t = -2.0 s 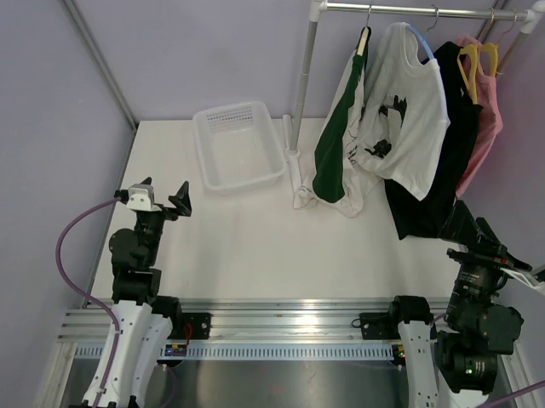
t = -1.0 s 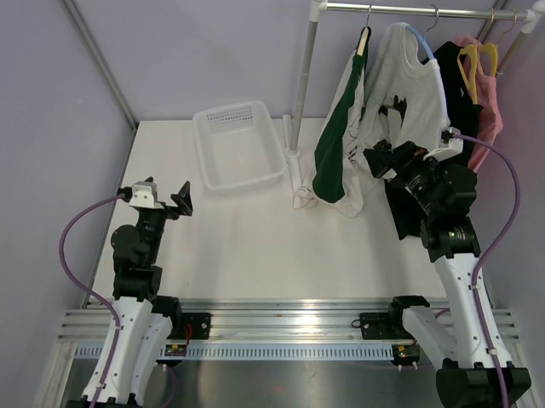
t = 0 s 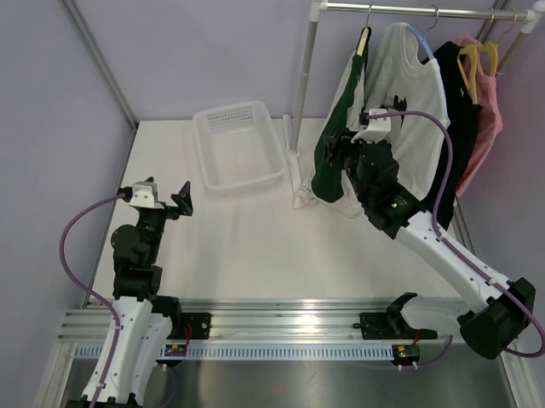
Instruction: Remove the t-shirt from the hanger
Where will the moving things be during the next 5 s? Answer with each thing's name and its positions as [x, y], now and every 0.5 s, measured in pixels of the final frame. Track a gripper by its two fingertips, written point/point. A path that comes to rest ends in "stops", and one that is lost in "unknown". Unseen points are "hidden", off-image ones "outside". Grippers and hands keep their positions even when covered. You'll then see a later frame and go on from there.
robot's right gripper: [327, 138]/[343, 138] [330, 143]/[330, 143] [335, 156]/[335, 156] [336, 174]/[336, 174] [333, 177]/[352, 174] [332, 128]/[361, 126] [355, 64]/[380, 66] [357, 46]/[377, 47] [351, 41]/[366, 41] [358, 36]/[362, 36] [361, 36]/[362, 36]

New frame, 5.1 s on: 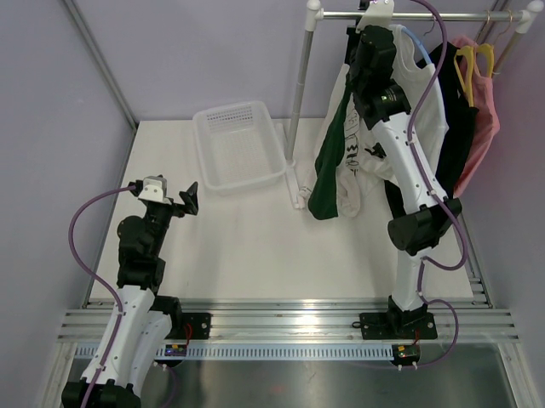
green and white t-shirt: [336, 150] [339, 146] [349, 155] [368, 197] [369, 224] [356, 231] [341, 236] [332, 237] [325, 235] [321, 235] [321, 237]
cream wooden hanger: [353, 69] [363, 64] [365, 81] [375, 122] [370, 164] [351, 175] [331, 182] [315, 186] [301, 189] [292, 191] [294, 195]
robot's left gripper: [163, 175]/[196, 181] [163, 176]/[196, 181] [167, 176]/[199, 183] [182, 178]/[211, 192] [184, 180]/[213, 196] [196, 172]/[222, 189] [252, 156]/[275, 172] [258, 165]/[280, 174] [260, 167]/[282, 175] [260, 163]/[269, 165] [256, 164]/[256, 164]
robot's right gripper: [361, 36]/[361, 36] [375, 25]/[376, 25] [363, 51]/[364, 51] [372, 100]/[372, 100] [368, 143]/[368, 143] [344, 168]/[344, 168] [323, 164]/[323, 164] [321, 165]/[321, 165] [294, 173]/[294, 173] [286, 178]/[286, 178] [290, 187]/[290, 187]

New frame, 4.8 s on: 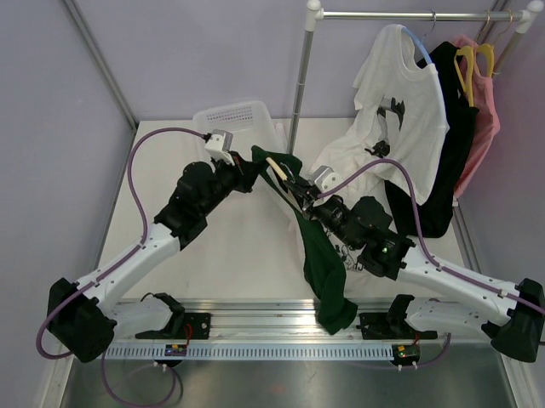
green and white t-shirt: [320, 235] [321, 239] [323, 243] [319, 241] [313, 235] [315, 225] [315, 222] [311, 222] [310, 219] [311, 218] [313, 225]
cream wooden hanger: [291, 191] [298, 200] [304, 208] [305, 195] [307, 172] [318, 148] [317, 141] [313, 142] [318, 139] [326, 137] [340, 135]
robot's left gripper: [261, 163]/[261, 163] [246, 159]/[246, 159] [251, 165]/[251, 165] [257, 165]/[258, 165] [259, 169]/[260, 169] [253, 169]/[276, 183] [266, 195]/[280, 229] [289, 216]/[299, 251] [290, 213]/[302, 247] [300, 241]/[300, 242] [308, 260]/[308, 260]
robot's right gripper: [287, 179]/[287, 179] [295, 195]/[295, 195] [308, 210]/[309, 210] [322, 208]/[322, 207] [317, 176]/[317, 176] [331, 148]/[331, 148] [327, 135]/[327, 135] [316, 135]/[316, 135] [326, 130]/[327, 130] [333, 128]/[333, 128] [352, 120]/[352, 120]

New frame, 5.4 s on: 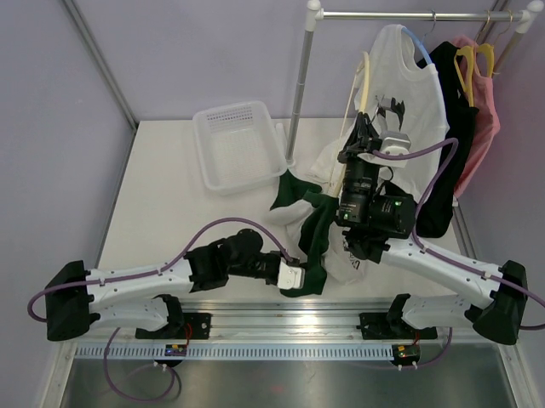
cream wooden hanger: [353, 133] [369, 138] [361, 134] [355, 120] [348, 92] [342, 79] stops
robot's left gripper: [307, 271]/[307, 271] [308, 281]/[308, 282] [303, 240]/[305, 272] [296, 223]/[299, 255] [293, 220]/[296, 251] [293, 220]/[297, 251] [293, 218]/[298, 249] [295, 213]/[301, 245] [296, 213]/[303, 243] [310, 233]/[312, 266] [311, 252]/[307, 283]
robot's right gripper: [365, 113]/[365, 113] [395, 98]/[396, 98] [361, 102]/[361, 102] [363, 72]/[363, 72] [350, 45]/[350, 45] [342, 33]/[342, 33] [341, 35]/[341, 35] [338, 40]/[342, 40] [334, 42]/[367, 41] [360, 47]/[397, 47] [367, 51]/[405, 50]

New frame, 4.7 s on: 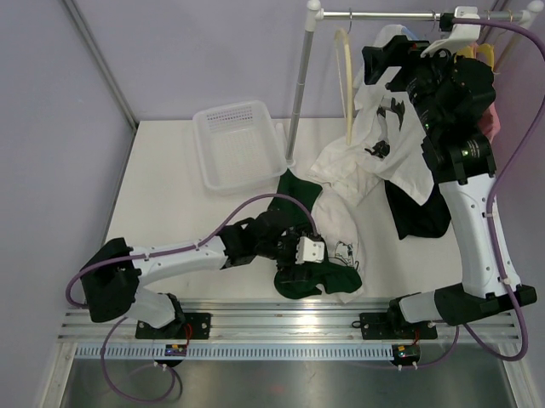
green and white t-shirt: [317, 241] [317, 241] [317, 234] [308, 234] [307, 237] [307, 237] [305, 237] [287, 219] [253, 165] [236, 130] [234, 121]
cream wooden hanger: [345, 79] [342, 76] [338, 78] [341, 75] [336, 75] [336, 73] stops
robot's left gripper: [311, 244]/[309, 276] [311, 254]/[311, 262] [307, 244]/[307, 245] [300, 223]/[300, 224] [308, 221]/[316, 248] [311, 234]/[320, 258] [321, 251]/[321, 252] [294, 208]/[295, 210] [245, 142]/[247, 143] [226, 69]/[227, 70] [226, 84]/[227, 85]
robot's right gripper: [367, 48]/[405, 48] [366, 55]/[404, 54] [369, 54]/[408, 53] [370, 53]/[408, 51] [367, 54]/[405, 51] [367, 57]/[405, 54] stops

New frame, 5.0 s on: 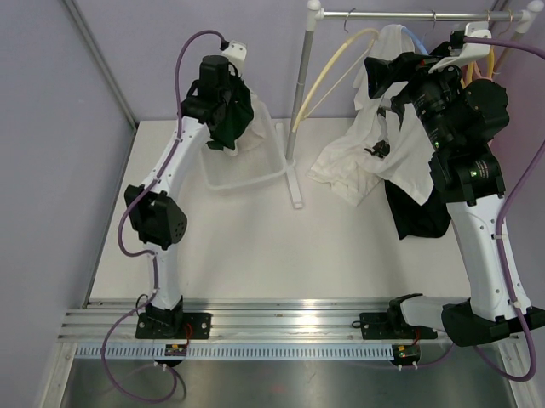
green and white t-shirt: [234, 120] [233, 131] [234, 141] stops
robot's left gripper: [224, 86]/[225, 86] [215, 106]/[237, 113] [208, 84]/[238, 93] [202, 123]/[233, 132] [204, 153]/[233, 163] [207, 156]/[235, 167] [209, 158]/[237, 169] [210, 161]/[238, 173] [211, 161]/[239, 174] [214, 162]/[241, 175] [216, 163]/[243, 177]
robot's right gripper: [369, 59]/[407, 54] [371, 57]/[410, 53] [371, 57]/[410, 53] [375, 60]/[414, 56] [383, 56]/[423, 55] [392, 46]/[433, 50] [405, 62]/[442, 72] [443, 22]/[481, 47] [426, 29]/[469, 43] [430, 41]/[465, 51] [418, 41]/[447, 47]

